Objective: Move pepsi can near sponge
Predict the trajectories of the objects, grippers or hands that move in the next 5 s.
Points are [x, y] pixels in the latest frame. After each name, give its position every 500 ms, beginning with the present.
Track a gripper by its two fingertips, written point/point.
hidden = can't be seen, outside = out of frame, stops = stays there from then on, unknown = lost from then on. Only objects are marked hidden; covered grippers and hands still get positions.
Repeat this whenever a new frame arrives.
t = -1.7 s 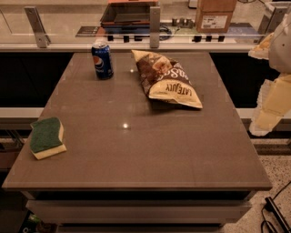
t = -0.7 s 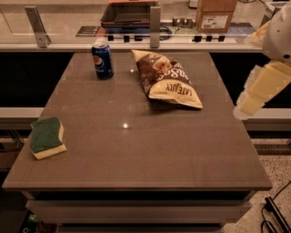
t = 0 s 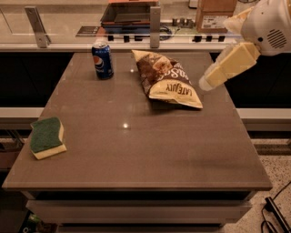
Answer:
robot gripper: [203, 86]/[225, 23] [169, 67]/[201, 11] [150, 59]/[187, 7] [138, 56]/[178, 6] [127, 57]/[164, 10] [115, 58]/[148, 17] [102, 59]/[133, 24] [92, 60]/[121, 30] [88, 64]/[114, 37] [86, 68]/[108, 44] [86, 68]/[105, 45]

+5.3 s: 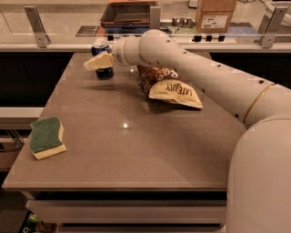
blue Pepsi can: [103, 61] [103, 61] [103, 60] [103, 60] [101, 59] [101, 57] [102, 55] [100, 58] [96, 65] [92, 71] [85, 82]
robot gripper: [86, 66]/[104, 45] [88, 61]/[101, 48] [92, 58]/[99, 50] [91, 58]/[98, 50] [90, 57]/[97, 49] [89, 56]/[97, 47] [90, 54]/[98, 45] [87, 57]/[96, 47] [83, 64]/[92, 53] [78, 72]/[88, 58] [70, 84]/[81, 68]

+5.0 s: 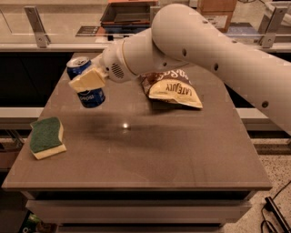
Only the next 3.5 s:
blue Pepsi can: [85, 82] [79, 96] [75, 107] [75, 115] [77, 122] [76, 121] stops
robot gripper: [70, 84]/[81, 68] [64, 100]/[76, 79] [59, 114]/[73, 89] [58, 122]/[73, 96] [61, 127]/[76, 103] [59, 127]/[74, 103] stops

